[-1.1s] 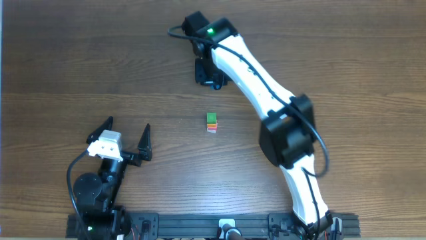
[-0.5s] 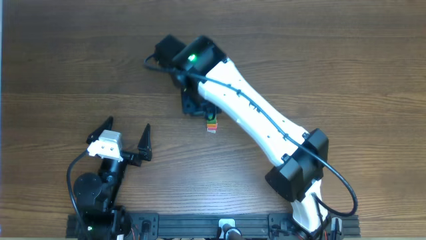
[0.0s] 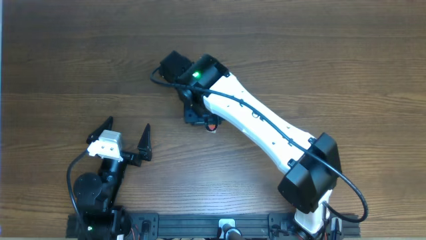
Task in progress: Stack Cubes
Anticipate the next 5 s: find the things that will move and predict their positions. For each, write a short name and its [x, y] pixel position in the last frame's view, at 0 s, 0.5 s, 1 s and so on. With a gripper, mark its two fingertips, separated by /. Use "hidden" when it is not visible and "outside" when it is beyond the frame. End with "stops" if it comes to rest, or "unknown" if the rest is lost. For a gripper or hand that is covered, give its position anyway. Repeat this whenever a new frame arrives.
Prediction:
robot's right gripper: [207, 118]/[212, 118] [211, 115]/[215, 115] [209, 114]/[214, 114] [209, 113]/[213, 113] [212, 116]/[216, 116] [211, 115]/[215, 115] [209, 115]/[216, 115] [193, 109]/[226, 108] [250, 61]/[281, 65] [288, 57]/[322, 62] [313, 93]/[350, 101]

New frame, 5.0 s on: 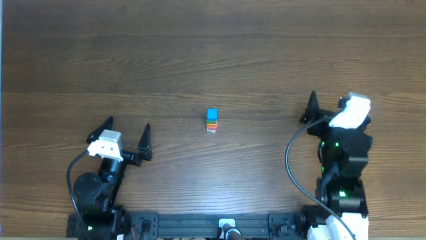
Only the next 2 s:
robot's right gripper: [313, 93]/[350, 101] [307, 113]/[342, 117] [294, 122]/[329, 123] [296, 120]/[332, 120] [296, 120]/[332, 120]

